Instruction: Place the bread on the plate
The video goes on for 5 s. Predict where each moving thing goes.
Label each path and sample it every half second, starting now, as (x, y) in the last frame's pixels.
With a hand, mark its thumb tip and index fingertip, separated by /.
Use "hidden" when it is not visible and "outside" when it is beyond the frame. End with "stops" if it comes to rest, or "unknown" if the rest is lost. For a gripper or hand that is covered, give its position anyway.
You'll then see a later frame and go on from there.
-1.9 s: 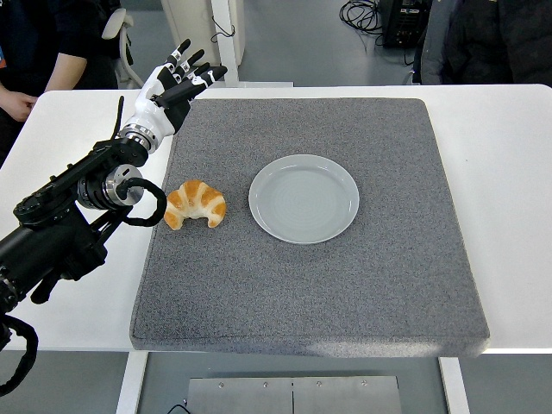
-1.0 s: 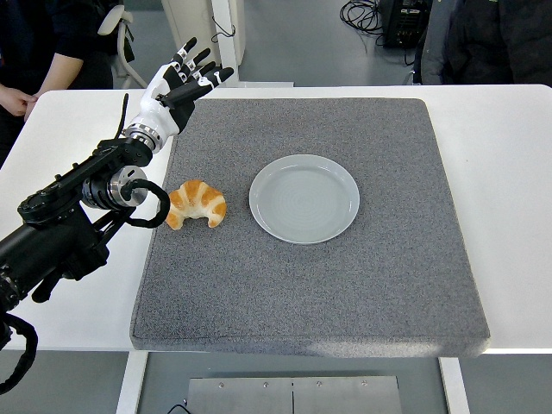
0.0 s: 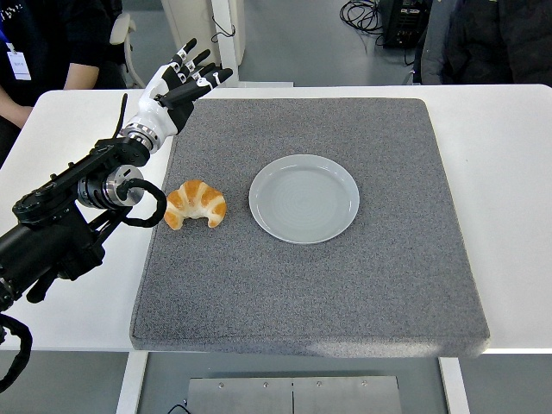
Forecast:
croissant bread: (195, 203) (195, 203) (195, 203) (195, 203) (195, 203) (195, 203) (195, 203) (195, 203) (196, 198) (191, 176) (166, 117)
left robot hand: (232, 71)/(196, 39) (223, 63)/(194, 23) (214, 77)/(196, 10) (200, 145)/(207, 66) (178, 196)/(204, 119) (189, 218)/(208, 142) (203, 224)/(219, 150) (208, 222)/(219, 150) (209, 215)/(223, 163) (205, 191)/(217, 162) (181, 132)/(194, 102)

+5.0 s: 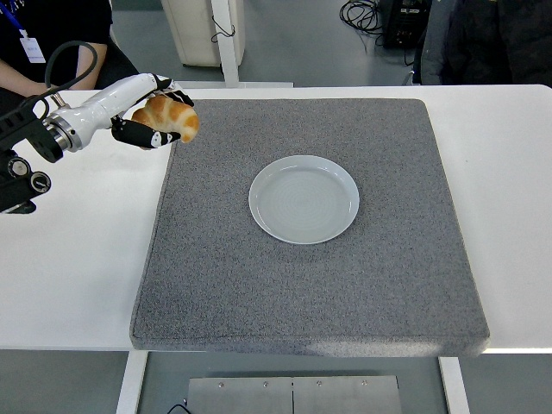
croissant bread: (166, 120) (169, 46) (272, 52) (333, 101) (315, 155) (307, 182) (294, 190) (291, 188) (294, 192) stops
left robot hand: (180, 135)/(193, 105) (185, 66)/(202, 31) (285, 74)/(308, 40) (343, 122)/(367, 94) (324, 173)/(345, 148) (315, 200)/(337, 176) (304, 208)/(324, 184) (301, 206)/(320, 182) (304, 210)/(323, 185) (307, 209)/(327, 177) (308, 209)/(330, 155)

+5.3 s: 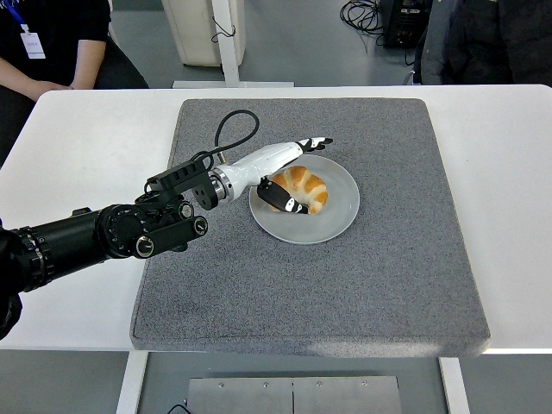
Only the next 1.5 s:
left robot hand: (308, 210)/(332, 141) (324, 143)/(329, 60) (322, 64)/(301, 9) (272, 13)/(234, 0)

